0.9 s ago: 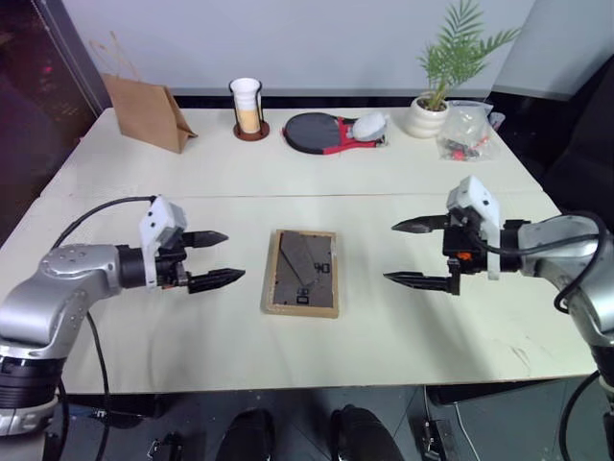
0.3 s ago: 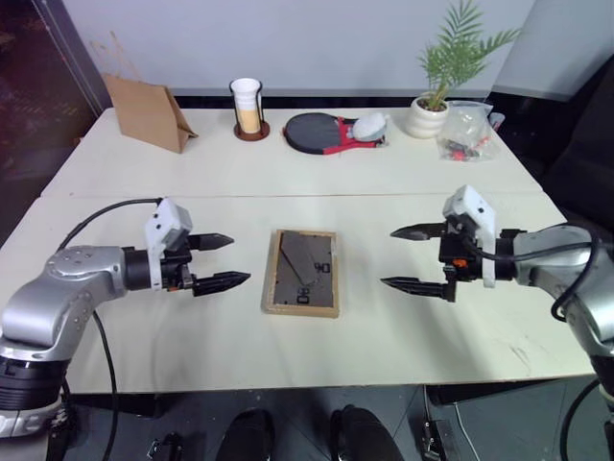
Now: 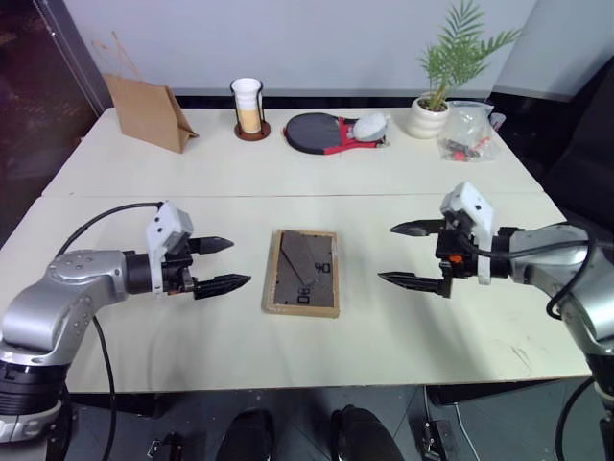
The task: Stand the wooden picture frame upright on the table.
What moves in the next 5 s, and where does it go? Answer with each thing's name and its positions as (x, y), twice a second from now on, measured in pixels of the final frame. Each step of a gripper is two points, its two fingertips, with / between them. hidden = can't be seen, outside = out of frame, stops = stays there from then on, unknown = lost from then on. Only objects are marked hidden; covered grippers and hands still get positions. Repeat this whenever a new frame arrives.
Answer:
wooden picture frame: (303, 273) (303, 273) (303, 273) (295, 278) (297, 279) (295, 279) (287, 277) (297, 265) (301, 251) stops
left gripper: (234, 243)/(251, 278) (245, 254)/(253, 267) (266, 279)/(271, 276) (257, 295)/(261, 292) (240, 278)/(246, 283) (252, 300)/(259, 298) (264, 305)/(274, 298) (265, 294)/(274, 285) (267, 286)/(276, 276) stops
right gripper: (390, 230)/(377, 274) (372, 245)/(368, 252) (343, 271)/(342, 268) (331, 275)/(329, 272) (344, 282)/(342, 280) (338, 296)/(335, 293) (322, 302)/(319, 299) (332, 295)/(329, 292) (341, 204)/(326, 228) (309, 213)/(292, 245) (313, 203)/(295, 242)

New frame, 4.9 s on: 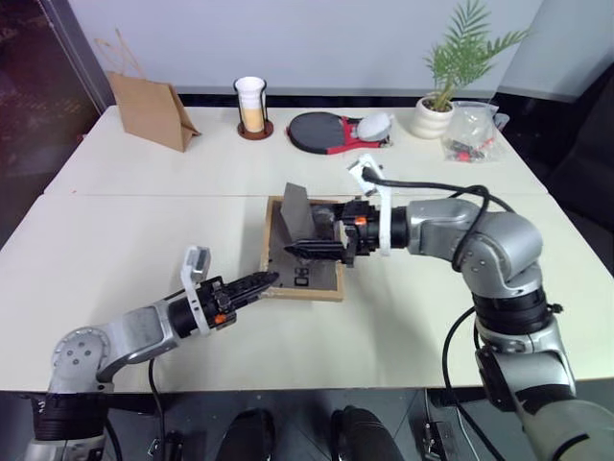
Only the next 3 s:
wooden picture frame: (303, 247) (299, 244) (302, 245) (301, 247) (304, 226) (300, 230) (296, 244)
left gripper: (272, 283)/(279, 274) (268, 281)/(276, 271) (271, 281)/(278, 272) (267, 287)/(277, 272) (219, 266)/(237, 270) (195, 256)/(215, 277) (201, 259)/(221, 282)
right gripper: (301, 212)/(284, 249) (361, 165)/(342, 213) (329, 188)/(333, 228) (312, 209)/(322, 233) (318, 224)/(314, 243) (316, 249)/(309, 266) (311, 264)/(309, 278)

